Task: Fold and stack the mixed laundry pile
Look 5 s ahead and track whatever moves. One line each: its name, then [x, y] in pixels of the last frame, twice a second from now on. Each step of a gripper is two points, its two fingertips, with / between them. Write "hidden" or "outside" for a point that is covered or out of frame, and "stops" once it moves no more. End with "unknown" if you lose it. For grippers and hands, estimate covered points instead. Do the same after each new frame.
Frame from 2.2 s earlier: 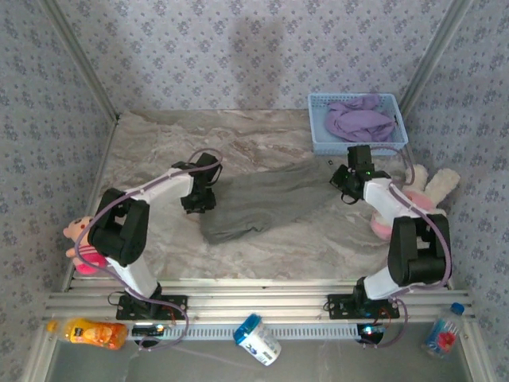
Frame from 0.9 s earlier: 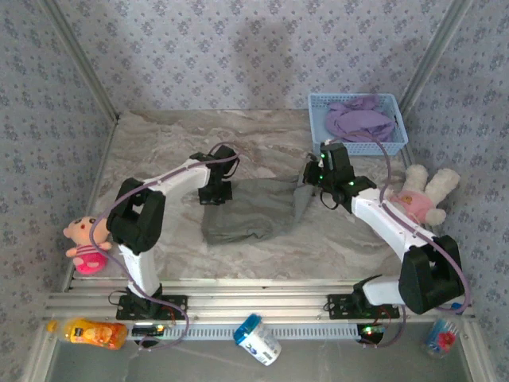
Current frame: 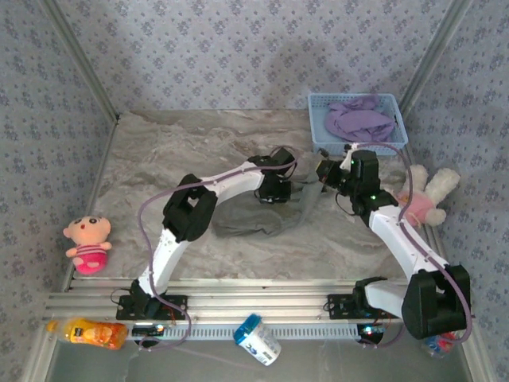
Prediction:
grey garment: [264, 204] [268, 199] [260, 201] [252, 203] [243, 205] [245, 203] [245, 202] [242, 195] [239, 189] stops
robot's left gripper: [281, 202]/[281, 202] [286, 192]/[287, 192] [224, 214]/[225, 214] [223, 220]/[224, 220] [190, 220]/[191, 220] [191, 199]/[192, 198] [237, 204]/[237, 204] [225, 206]/[225, 206] [218, 172]/[231, 170] [220, 211]/[227, 209] [208, 212]/[223, 210]
robot's right gripper: [318, 166]/[320, 166] [315, 162]/[316, 162] [322, 160]/[323, 161] [277, 162]/[278, 162] [225, 176]/[234, 175] [235, 165]/[257, 164] [264, 177]/[272, 178] [268, 188]/[275, 190] [262, 186]/[270, 188] [251, 173]/[256, 174] [258, 175]/[265, 178]

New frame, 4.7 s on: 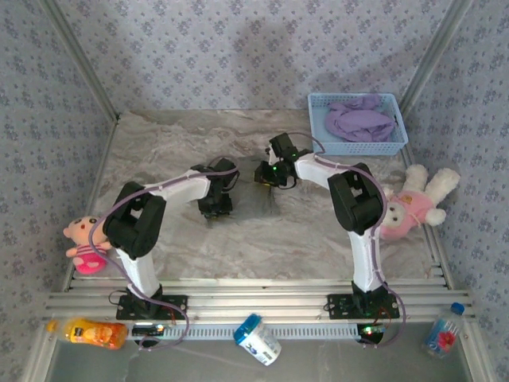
grey garment: [239, 190] [239, 190] [239, 190] [199, 183] [158, 176] [141, 174] stops
purple T-shirt: [360, 120] [360, 120] [360, 120] [360, 120] [360, 120] [360, 120] [360, 120] [360, 120] [360, 120] [362, 116] [360, 98]
robot's left gripper: [214, 216]/[221, 215] [215, 189]/[237, 185] [227, 194]/[251, 193] [173, 185]/[198, 181] [139, 179]/[163, 177] [167, 169]/[191, 166] [174, 187]/[196, 181] [184, 179]/[208, 173] [207, 184]/[232, 179] [205, 184]/[229, 178] [211, 176]/[234, 168]
robot's right gripper: [257, 180]/[262, 181] [257, 161]/[272, 167] [278, 159]/[296, 168] [285, 160]/[302, 169] [293, 154]/[311, 163] [291, 150]/[314, 161] [307, 142]/[328, 155] [335, 114]/[353, 126] [348, 119]/[367, 133] [358, 120]/[359, 120] [377, 56]/[377, 56]

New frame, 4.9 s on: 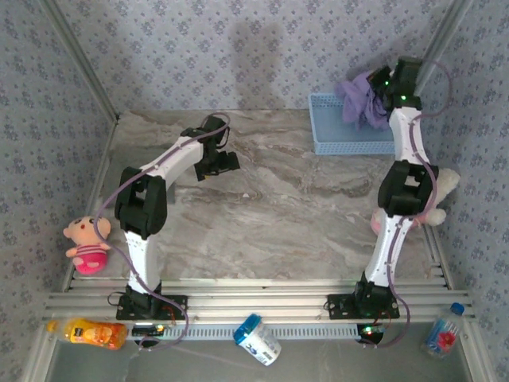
purple T-shirt: [367, 99] [332, 93] [288, 165] [279, 184] [279, 185] [279, 185] [277, 156] [275, 117] [275, 115] [270, 64] [262, 150]
robot's left gripper: [210, 177]/[233, 169] [206, 176]/[228, 164] [193, 185]/[215, 171] [206, 199]/[228, 186] [226, 200]/[245, 192] [235, 195]/[236, 195] [218, 138]/[218, 138] [190, 52]/[190, 51] [200, 78]/[200, 77] [165, 21]/[166, 21] [179, 135]/[179, 135]
robot's right gripper: [373, 75]/[373, 75] [353, 34]/[353, 34] [316, 133]/[320, 139] [300, 185]/[314, 190] [299, 212]/[315, 214] [311, 211]/[311, 211] [321, 152]/[322, 152] [345, 66]/[345, 66] [328, 87]/[329, 87] outside [320, 119]/[320, 119]

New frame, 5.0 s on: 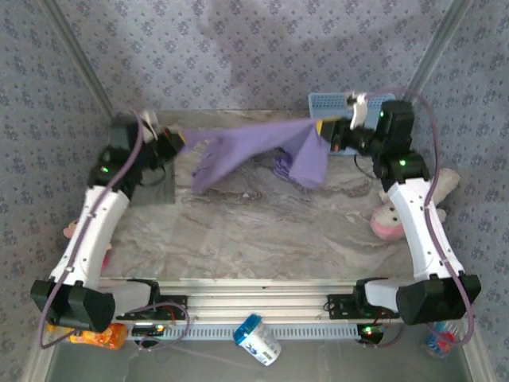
purple T-shirt: [262, 150] [258, 190] [252, 197] [246, 204] [242, 211] [244, 214] [245, 214] [245, 214] [250, 209] [255, 203] [258, 199]
robot's left gripper: [180, 139]/[180, 139] [176, 168]/[190, 155] [216, 191]/[234, 183] [214, 207]/[214, 207] [186, 206]/[202, 201] [194, 192]/[208, 188] [193, 202]/[206, 197] [193, 202]/[206, 197] [193, 202]/[206, 197] [196, 200]/[209, 195] [199, 185]/[212, 180]
robot's right gripper: [320, 122]/[320, 122] [317, 158]/[325, 160] [324, 184]/[339, 191] [327, 192]/[327, 192] [310, 225]/[325, 229] [304, 191]/[315, 194] [296, 183]/[307, 186] [292, 169]/[300, 171] [308, 166]/[308, 166] [304, 134]/[313, 136] [319, 186]/[328, 190]

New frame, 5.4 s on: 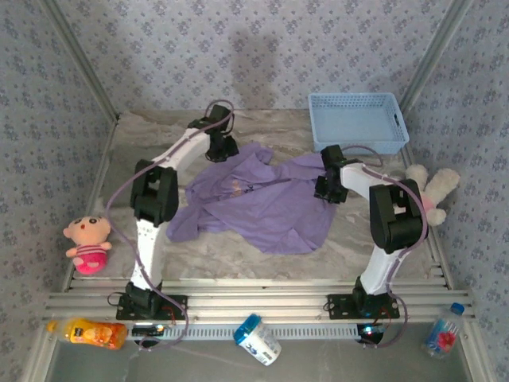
purple T-shirt: [258, 200] [263, 200] [264, 197] [264, 197] [259, 185] [254, 176] [254, 175] [254, 175] [255, 186] [254, 191] [254, 191]
robot's left gripper: [224, 157]/[233, 153] [237, 160]/[239, 159] [200, 143]/[205, 140] [218, 185]/[218, 185] [207, 175]/[208, 175] [202, 161]/[202, 161] [203, 162]/[204, 162] [203, 162]/[203, 162] [203, 161]/[204, 161] [201, 165]/[213, 161] [198, 210]/[206, 208]
robot's right gripper: [321, 196]/[330, 199] [343, 206]/[352, 209] [338, 183]/[348, 185] [311, 201]/[320, 204] [310, 182]/[320, 183] [287, 188]/[301, 186] [290, 226]/[290, 226] [302, 220]/[302, 220] [353, 234]/[353, 234] [329, 207]/[343, 208] [286, 177]/[297, 178]

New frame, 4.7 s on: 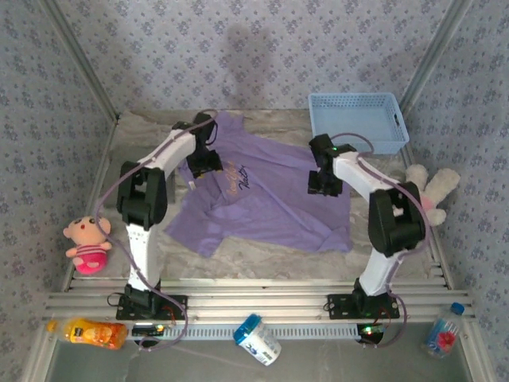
robot's left gripper: [203, 176]/[216, 172] [193, 224]/[199, 222] [178, 247]/[189, 243] [200, 169]/[211, 165] [203, 171]/[212, 168] [204, 150]/[214, 145] [202, 145]/[225, 135] [206, 184]/[230, 174] [191, 207]/[216, 195] [164, 247]/[189, 237] [169, 246]/[180, 239]
robot's right gripper: [315, 192]/[327, 194] [281, 177]/[292, 178] [283, 166]/[293, 169] [302, 173]/[313, 177] [326, 182]/[337, 187] [329, 166]/[340, 171] [335, 177]/[348, 184] [337, 235]/[350, 241] [342, 239]/[345, 241] [341, 234]/[341, 234] [338, 233]/[338, 233]

